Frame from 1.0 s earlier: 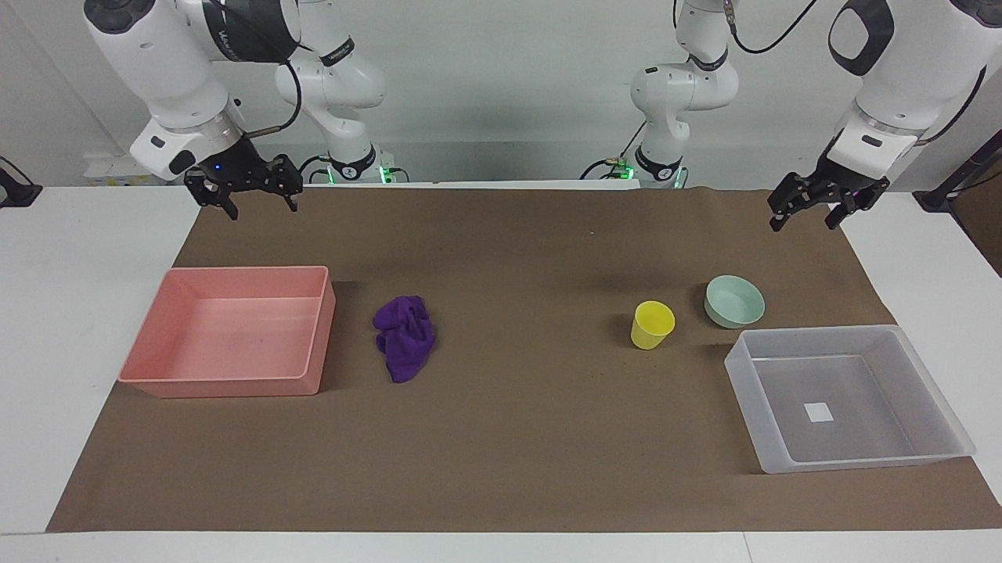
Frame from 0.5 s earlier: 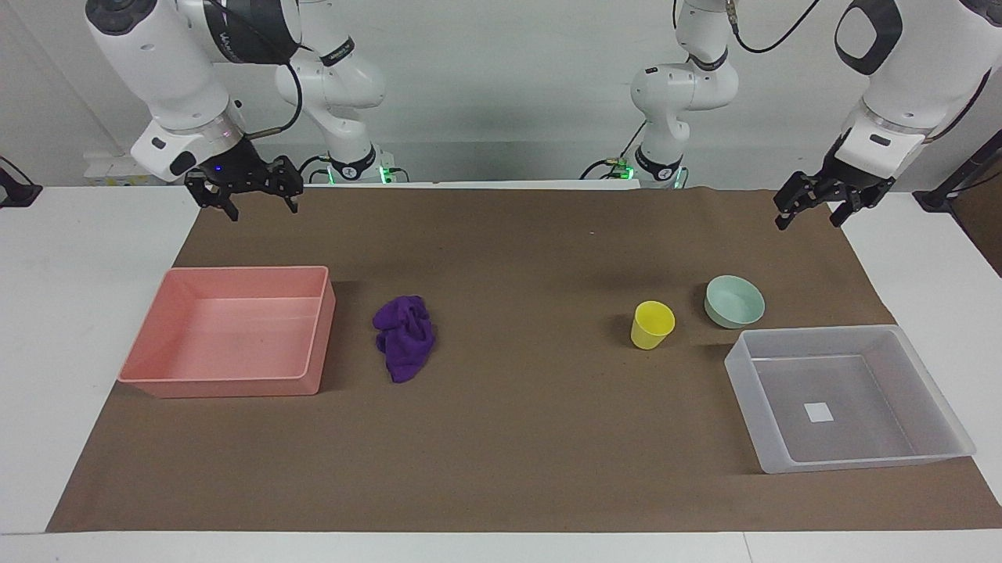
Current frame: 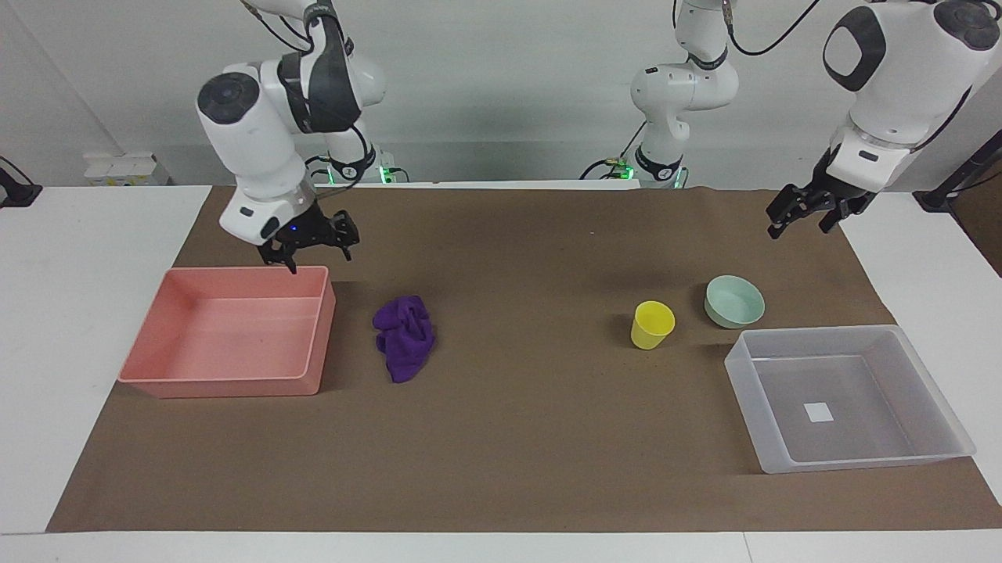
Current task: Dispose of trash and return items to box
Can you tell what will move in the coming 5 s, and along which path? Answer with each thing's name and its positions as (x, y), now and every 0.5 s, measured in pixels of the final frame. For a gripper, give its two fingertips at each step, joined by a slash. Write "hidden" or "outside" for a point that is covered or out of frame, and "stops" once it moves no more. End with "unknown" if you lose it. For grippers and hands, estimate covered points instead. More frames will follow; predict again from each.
purple cloth: (404, 336) (404, 336) (404, 337) (402, 341) (389, 332) (344, 314) (290, 309) (278, 319) (281, 329) stops
pale green bowl: (734, 300) (734, 300) (733, 300) (743, 297) (799, 309) (810, 364) (806, 390) (805, 400) stops
yellow cup: (653, 324) (653, 324) (653, 324) (653, 324) (653, 324) (653, 324) (653, 324) (653, 324) (653, 324) (654, 320) (698, 332)
robot's left gripper: (776, 234)/(823, 228) (743, 272)/(781, 263) (730, 300)/(750, 294) (751, 297)/(752, 296) (823, 303)/(824, 302) (840, 385)/(842, 385) (827, 386)/(843, 380) (755, 320)/(800, 310) (669, 314)/(709, 306) (668, 317)/(682, 315) (690, 325)/(691, 325)
robot's right gripper: (295, 269)/(345, 257) (361, 322)/(403, 306) (377, 342)/(414, 329) (393, 339)/(401, 337) (382, 323)/(388, 322) (315, 283)/(322, 281) (254, 283)/(261, 282) (268, 307)/(278, 305) (254, 302)/(300, 295) (271, 271)/(321, 262) (263, 230)/(316, 220)

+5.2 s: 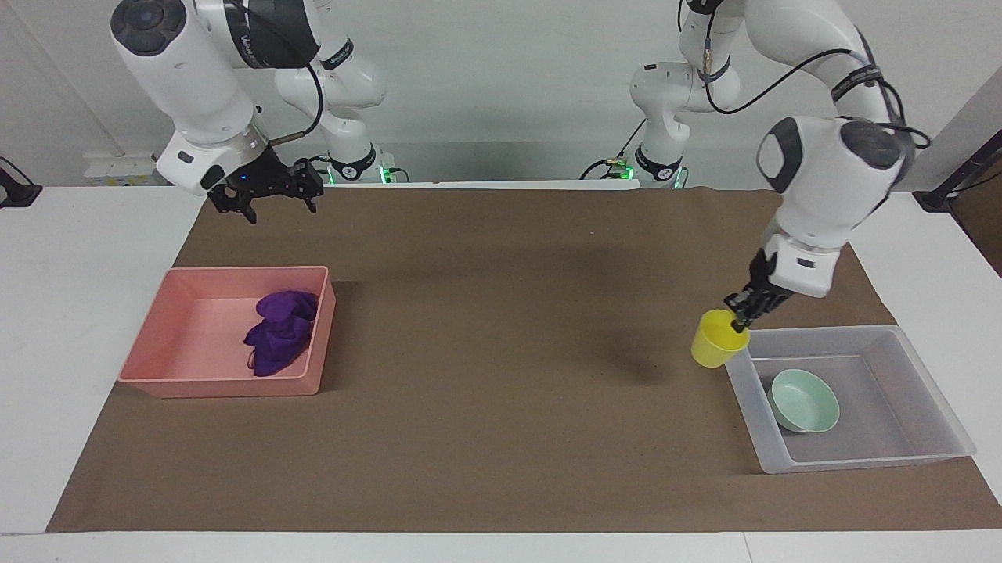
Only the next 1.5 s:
yellow cup: (719, 338) (819, 373) (802, 383) (802, 385)
robot's left gripper: (740, 329)/(742, 328) (837, 359)/(838, 358) (815, 370)/(829, 358) (803, 261)/(848, 249)
robot's right gripper: (257, 219)/(311, 209) (241, 201)/(297, 193) stops

